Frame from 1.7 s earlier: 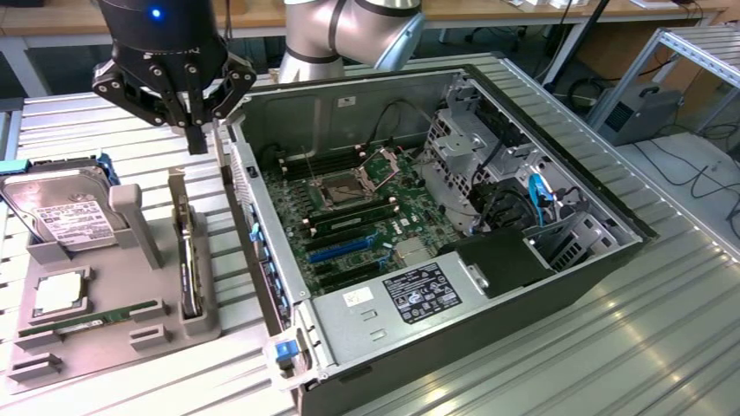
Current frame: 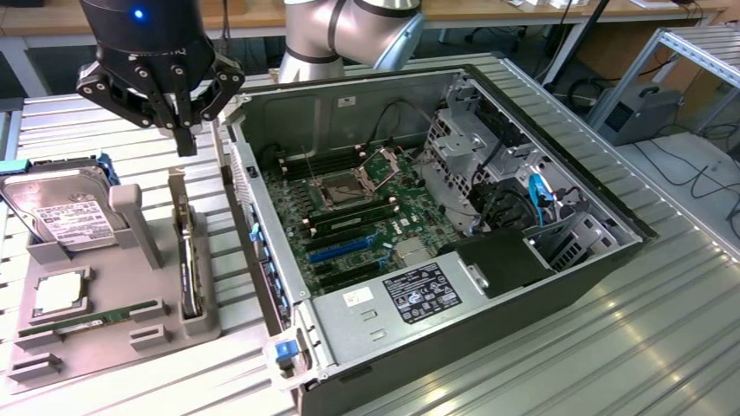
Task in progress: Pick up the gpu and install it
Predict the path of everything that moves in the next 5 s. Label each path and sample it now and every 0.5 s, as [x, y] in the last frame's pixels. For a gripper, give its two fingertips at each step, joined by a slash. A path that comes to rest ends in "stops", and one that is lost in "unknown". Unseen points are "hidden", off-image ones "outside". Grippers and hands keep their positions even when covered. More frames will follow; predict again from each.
gripper: [189, 150]/[188, 151] [187, 151]/[186, 151] [184, 151]/[183, 151] [181, 152]/[180, 152] [179, 152]/[178, 152] [175, 153]/[175, 153] [172, 153]/[172, 153] [169, 154]/[169, 154] [166, 154]/[166, 155] stops

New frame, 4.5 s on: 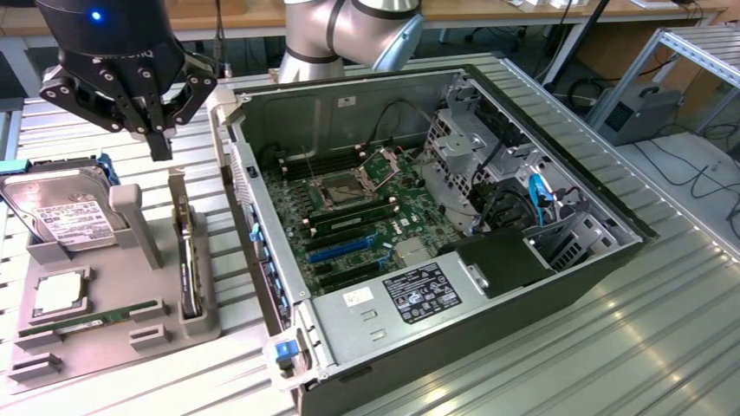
gripper: [164, 155]/[163, 155] [161, 155]/[160, 156] [158, 156]/[157, 156] [153, 157]/[153, 157] [150, 157]/[150, 157] [147, 158]/[146, 158] [142, 159]/[141, 159] [138, 159]/[137, 159] [138, 159]/[137, 159] [138, 162]/[137, 162] [139, 173]/[139, 173]

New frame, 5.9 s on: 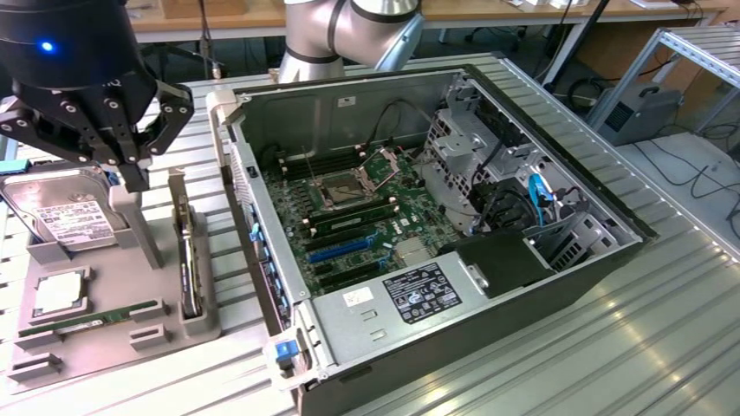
gripper: [141, 185]/[140, 185] [142, 189]/[141, 189] [142, 195]/[142, 195] [143, 199]/[142, 199] [144, 203]/[143, 203] [144, 207]/[143, 207] [145, 211]/[144, 211] [145, 214]/[144, 214] [145, 214]/[144, 214] [145, 214]/[144, 214] [156, 212]/[133, 216]

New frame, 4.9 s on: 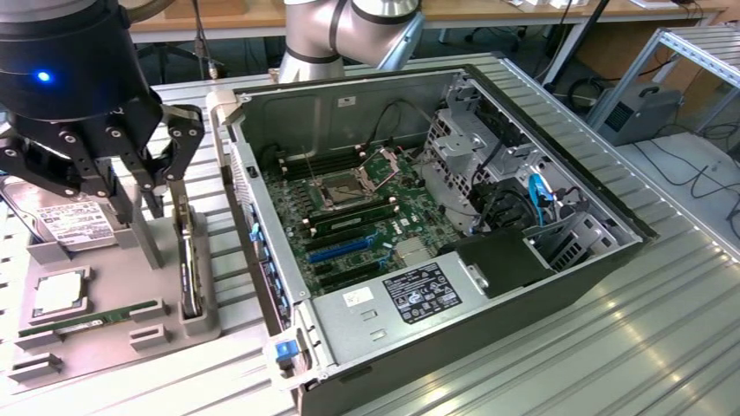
gripper: [152, 213]/[137, 215] [168, 209]/[119, 217] [169, 209]/[119, 218] [169, 210]/[120, 219] [170, 211]/[121, 220] [170, 212]/[121, 221] stops

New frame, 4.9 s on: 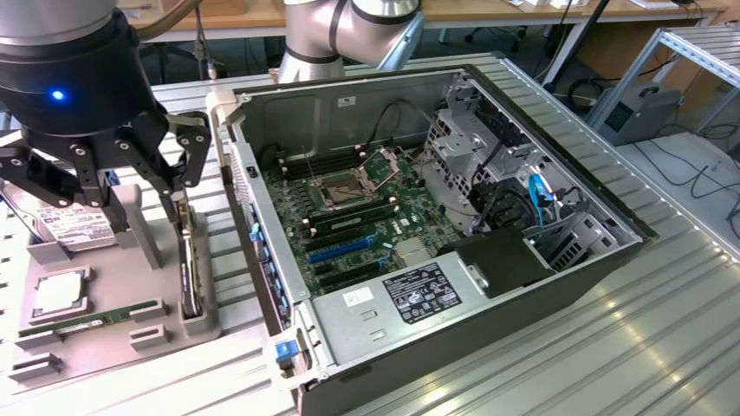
gripper: [173, 216]/[125, 225] [174, 217]/[126, 226] [174, 217]/[126, 226] [174, 218]/[127, 227] [174, 219]/[127, 228] [175, 220]/[128, 228] [176, 221]/[129, 229] [176, 222]/[129, 231] [180, 231]/[134, 240] stops

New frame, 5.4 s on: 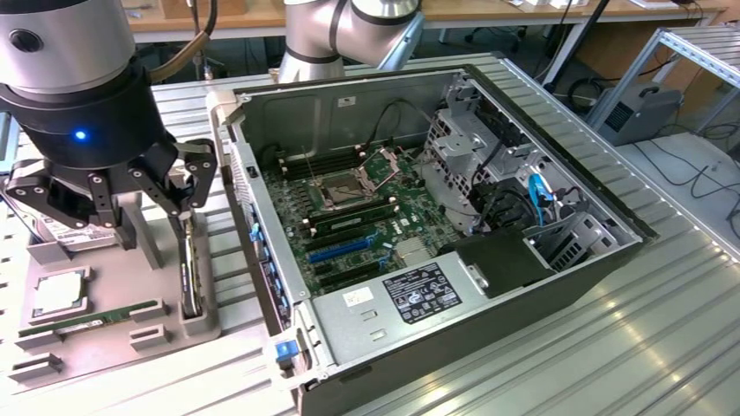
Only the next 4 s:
gripper: [181, 233]/[136, 242] [181, 235]/[137, 244] [185, 242]/[142, 251] [186, 242]/[143, 251] [189, 242]/[146, 251] [191, 242]/[149, 251] [193, 241]/[151, 250] [196, 241]/[154, 250] [201, 240]/[159, 249]

